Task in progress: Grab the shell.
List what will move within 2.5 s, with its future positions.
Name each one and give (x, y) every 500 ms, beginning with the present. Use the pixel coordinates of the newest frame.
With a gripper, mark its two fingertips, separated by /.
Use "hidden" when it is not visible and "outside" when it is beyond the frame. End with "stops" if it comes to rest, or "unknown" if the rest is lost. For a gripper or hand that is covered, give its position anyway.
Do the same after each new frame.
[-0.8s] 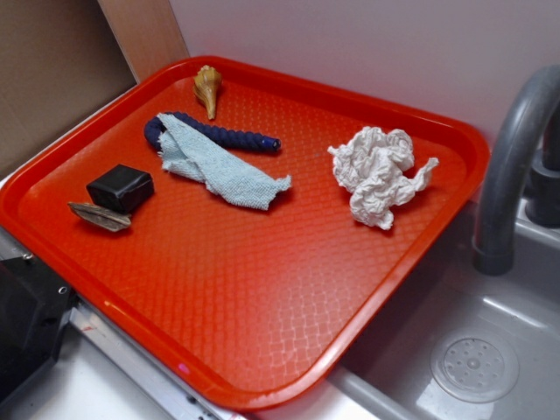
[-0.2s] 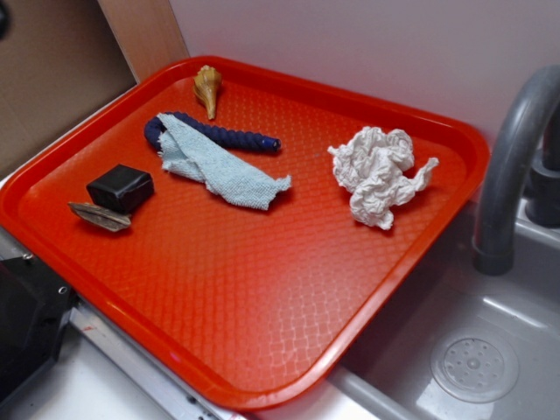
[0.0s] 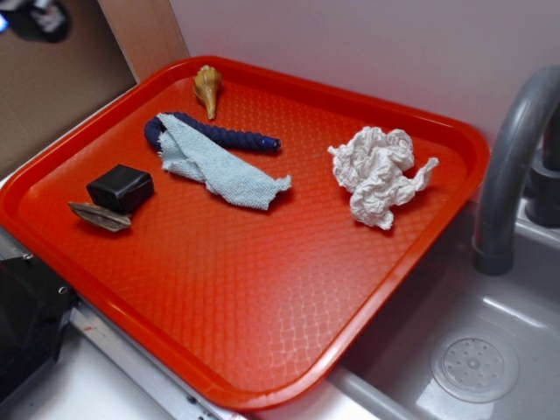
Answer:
tan spiral seashell: (207, 88) (207, 88) (207, 88) (207, 88) (207, 88) (189, 80)
robot's right gripper: (6, 17)/(57, 23) (108, 31)/(162, 24) (151, 46)/(204, 39) (179, 70)/(231, 67) (201, 80)/(244, 83) (194, 76)/(229, 84)

